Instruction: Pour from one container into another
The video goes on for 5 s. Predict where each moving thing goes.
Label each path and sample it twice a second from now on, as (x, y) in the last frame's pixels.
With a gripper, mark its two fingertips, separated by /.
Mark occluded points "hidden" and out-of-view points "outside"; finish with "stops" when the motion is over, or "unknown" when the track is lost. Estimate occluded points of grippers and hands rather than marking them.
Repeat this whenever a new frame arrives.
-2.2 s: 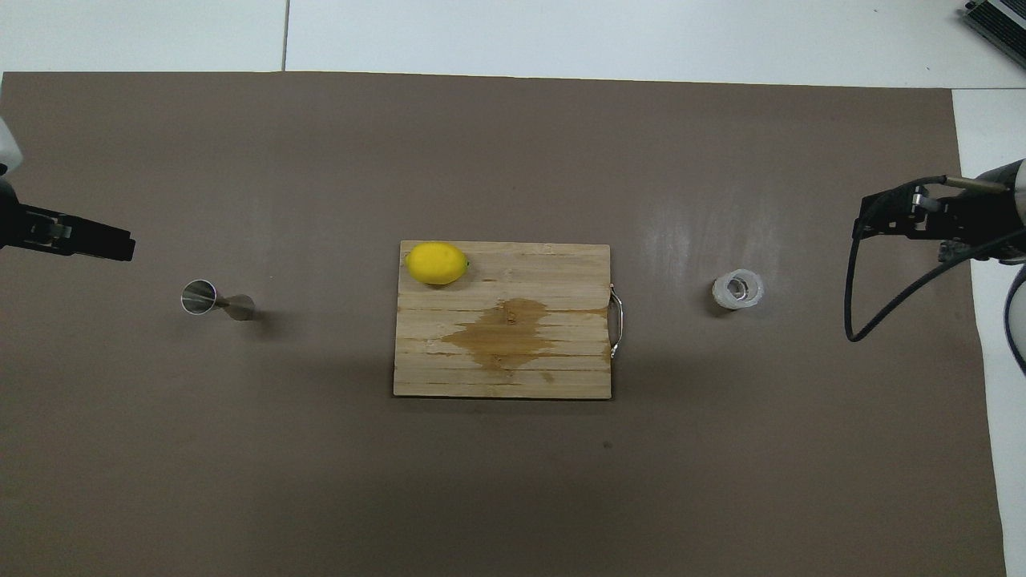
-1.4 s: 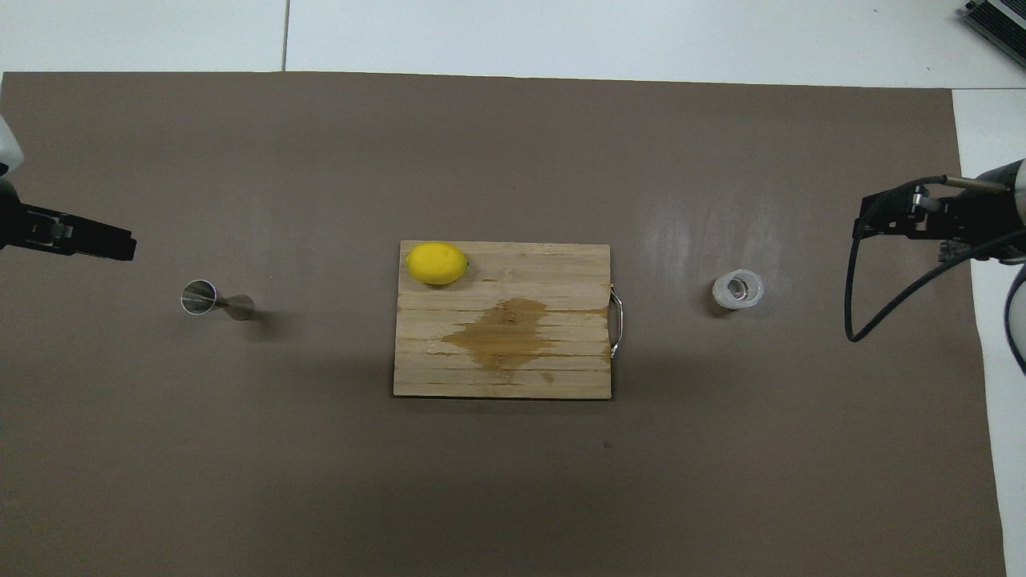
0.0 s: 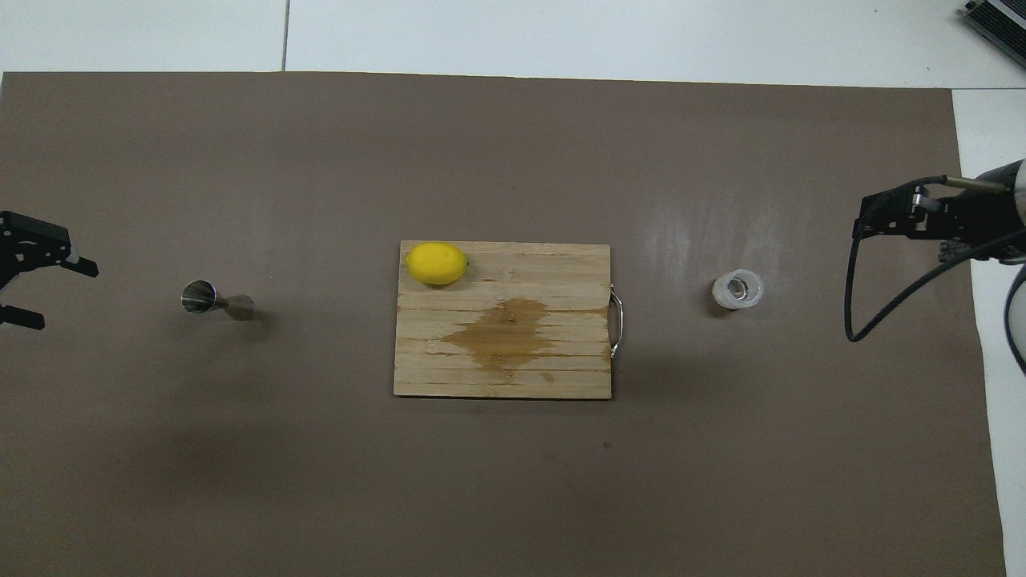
robot's left gripper: (89, 271)/(37, 319) (91, 260)/(64, 325) (128, 256)/(114, 319) (163, 264)/(154, 324) (185, 272)/(177, 332) (194, 273)/(189, 334) (201, 266)/(197, 327) (203, 265)/(199, 326) (207, 266)/(203, 326) (211, 271)/(209, 322) (214, 274)/(211, 316)

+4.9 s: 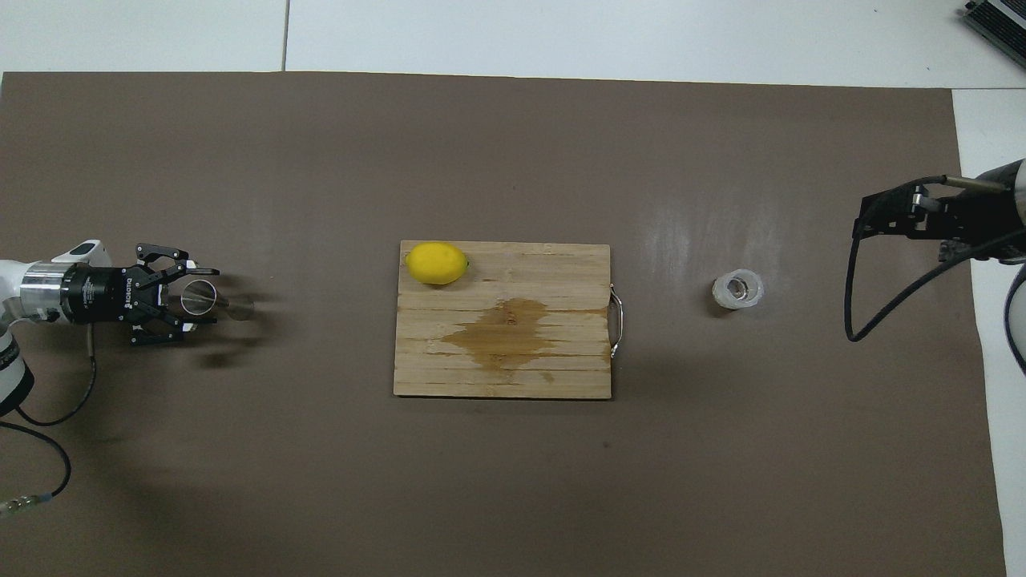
steel jigger: (216, 300) (216, 298) (215, 292) (215, 273) (237, 246) (312, 238) (385, 244) (464, 282) (483, 302) (485, 305) (506, 323)
robot's left gripper: (213, 274)/(211, 317) (215, 280)/(214, 311) (214, 276)/(213, 304) (214, 253)/(215, 282) (242, 224)/(242, 256) (322, 217)/(324, 249) (397, 223)/(402, 255) (470, 259)/(479, 289) (488, 284)/(497, 312) (492, 290)/(501, 317) (511, 305)/(520, 332)

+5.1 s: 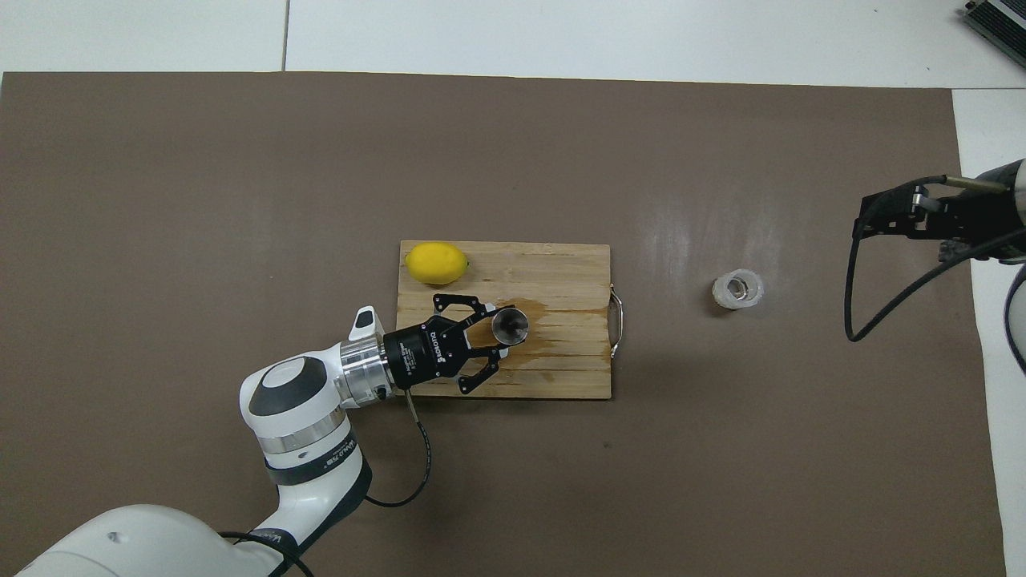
robot's left gripper: (514, 307)/(522, 334) (518, 313)/(526, 340) (517, 313)/(526, 343) (508, 305)/(523, 354) (491, 290)/(511, 348) (472, 283)/(491, 344) (431, 273)/(441, 339) (369, 256)/(363, 326) (293, 231)/(268, 304) (211, 207)/(170, 278) (132, 184)/(70, 240)
robot's right gripper: (942, 249)/(860, 228) (942, 249)/(860, 228) (942, 249)/(860, 228) (942, 249)/(860, 228) (942, 249)/(860, 228) (942, 249)/(861, 228) (947, 249)/(866, 228) (934, 253)/(853, 247) (906, 252)/(835, 275) (856, 249)/(809, 296) (813, 243)/(790, 300)

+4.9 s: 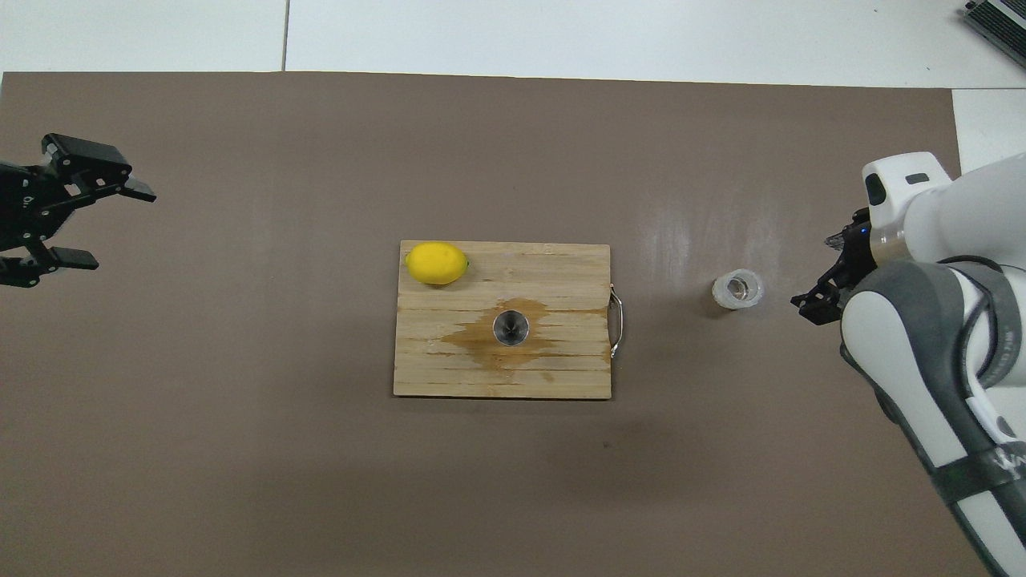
small clear glass: (737, 290) (737, 290) (737, 290) (737, 290) (737, 290) (735, 290) (730, 284) (699, 276) (659, 275) (627, 279) (617, 285)
robot's left gripper: (137, 188)/(77, 246) (69, 175)/outside (75, 228)/outside (120, 249)/(30, 243) (115, 255)/(24, 250) (105, 258)/(12, 253) (103, 258)/(10, 253) (102, 257)/(10, 253) (102, 254)/(9, 249) (106, 253)/(13, 247) (113, 254)/(21, 247)
robot's right gripper: (820, 243)/(794, 299) (770, 252)/(759, 308) (745, 263)/(738, 318) (736, 265)/(732, 318) (733, 269)/(730, 315) (730, 277)/(728, 307) (722, 265)/(719, 296) (698, 259)/(695, 292) (649, 261)/(644, 294) (624, 267)/(617, 301) (609, 277)/(601, 312)

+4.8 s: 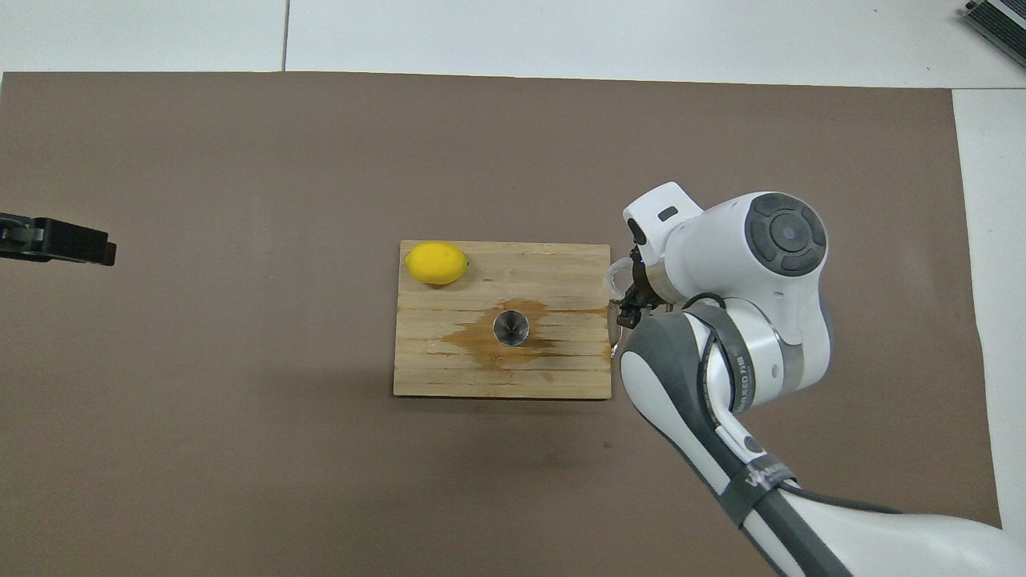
small clear glass: (625, 280) (605, 292) hidden hidden hidden hidden (552, 305) (550, 307) (550, 314) stops
robot's left gripper: (112, 254)/(20, 247) (111, 254)/(19, 247) (105, 253)/(12, 247) (105, 254)/(12, 247) (105, 254)/(12, 247) (97, 255)/(4, 246) (101, 281)/(10, 270) (107, 286)/(18, 272) stops
robot's right gripper: (611, 273)/(604, 308) (597, 286)/(590, 323) (585, 289)/(579, 326) (561, 293)/(557, 330) (559, 291)/(558, 328) (555, 284)/(557, 322) (551, 282)/(556, 319) (549, 289)/(557, 325) (557, 283)/(567, 319) (548, 290)/(562, 325) (544, 288)/(560, 322)

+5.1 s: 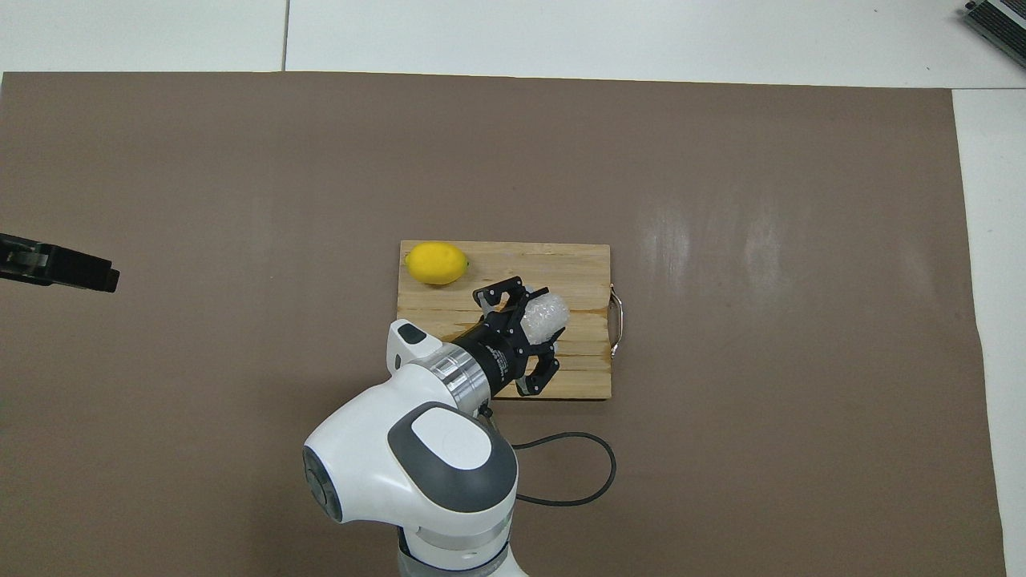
small clear glass: (543, 317) (539, 317) (542, 316) (543, 316) (544, 315) (560, 311) (565, 306) (569, 303) hidden hidden (705, 290)
robot's right gripper: (541, 286)/(558, 320) (540, 287)/(556, 321) (543, 284)/(560, 317) (544, 284)/(560, 318) (548, 282)/(563, 316) (562, 280)/(572, 317) (560, 281)/(567, 318) (589, 277)/(589, 315) (642, 277)/(637, 314) (694, 278)/(692, 313) (730, 287)/(731, 319)

